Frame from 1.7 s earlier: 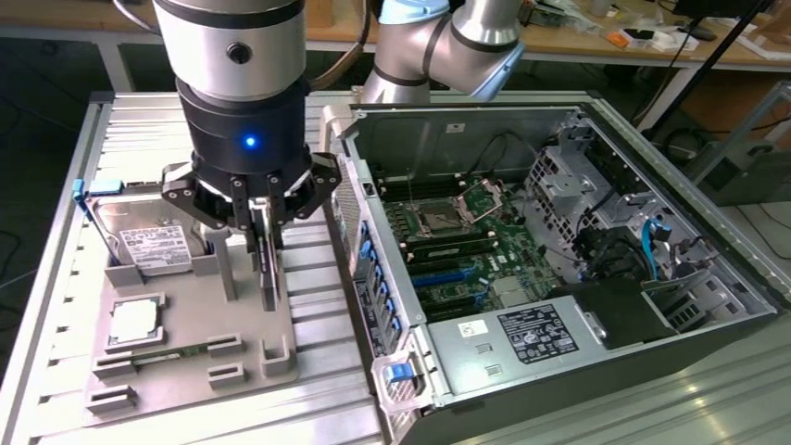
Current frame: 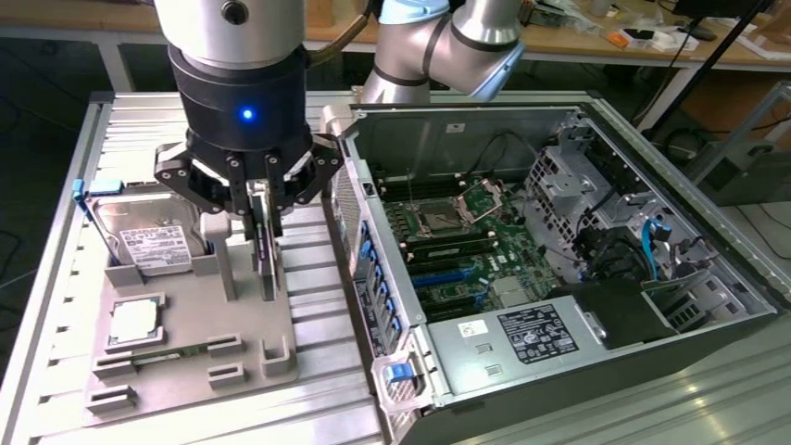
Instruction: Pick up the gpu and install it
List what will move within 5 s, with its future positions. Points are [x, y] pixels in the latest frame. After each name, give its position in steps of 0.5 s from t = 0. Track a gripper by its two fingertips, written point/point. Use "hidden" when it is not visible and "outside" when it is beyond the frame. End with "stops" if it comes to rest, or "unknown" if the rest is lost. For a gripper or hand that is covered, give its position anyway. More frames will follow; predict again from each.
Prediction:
graphics card: [265, 242] [264, 238] [264, 235] [263, 231] [263, 227] [263, 222] [262, 217] [262, 214] [262, 212] stops
gripper: [272, 227]/[252, 230] [272, 223]/[252, 226] [271, 219]/[251, 221] [271, 215]/[251, 217] [271, 211]/[250, 213] [271, 207]/[250, 209] [270, 203]/[249, 205] [270, 198]/[249, 200] stops

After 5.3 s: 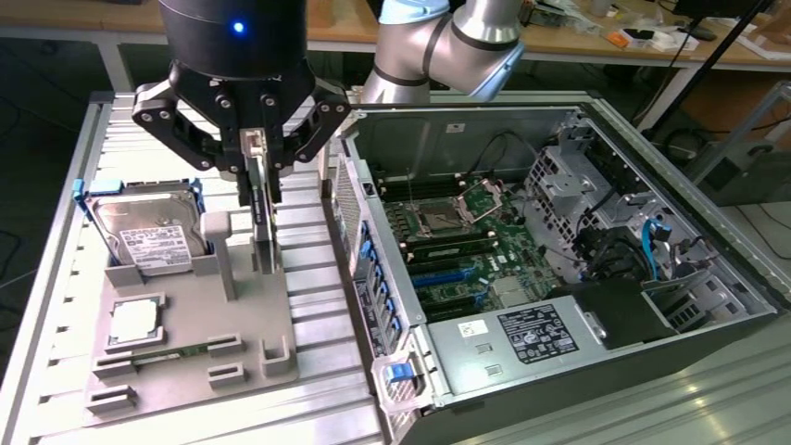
graphics card: [262, 205] [268, 205] [274, 204] [281, 203] [288, 202] [297, 201] [304, 201] [312, 200] [320, 200] [330, 199] [360, 197]
gripper: [270, 192]/[248, 194] [273, 192]/[251, 194] [280, 192]/[258, 194] [286, 191]/[265, 193] [293, 190]/[272, 193] [301, 190]/[280, 192] [308, 189]/[287, 191] [315, 189]/[295, 191] [323, 188]/[303, 190] [331, 187]/[311, 189] [341, 187]/[321, 189]

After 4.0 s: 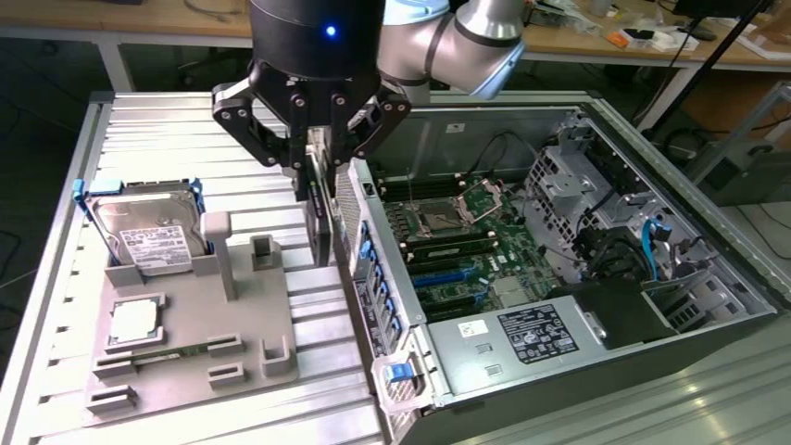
graphics card: [320, 200] [330, 199] [360, 197] [404, 194] [425, 191] [446, 189] [458, 186] [466, 184] [475, 183] [482, 181] [488, 180]
gripper: [323, 188]/[303, 190] [331, 187]/[311, 189] [341, 187]/[321, 189] [394, 182]/[376, 184] [433, 179]/[416, 181] [449, 178]/[433, 180] [458, 177]/[442, 179] [468, 177]/[452, 178] [476, 176]/[461, 177] [484, 175]/[468, 177] [491, 175]/[476, 176]

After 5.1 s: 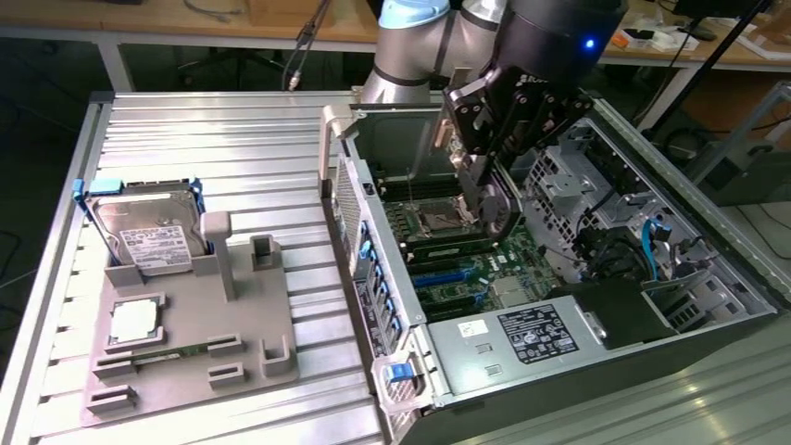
graphics card: [489, 179] [496, 177] [503, 176] [509, 176] [516, 175] [522, 174] [528, 173] [534, 172] stops
gripper: [493, 175]/[477, 176] [500, 174]/[485, 175] [508, 173]/[493, 175] [515, 173]/[500, 174] [523, 172]/[509, 174] [530, 172]/[516, 173] [537, 171]/[523, 172] [543, 170]/[530, 172] stops

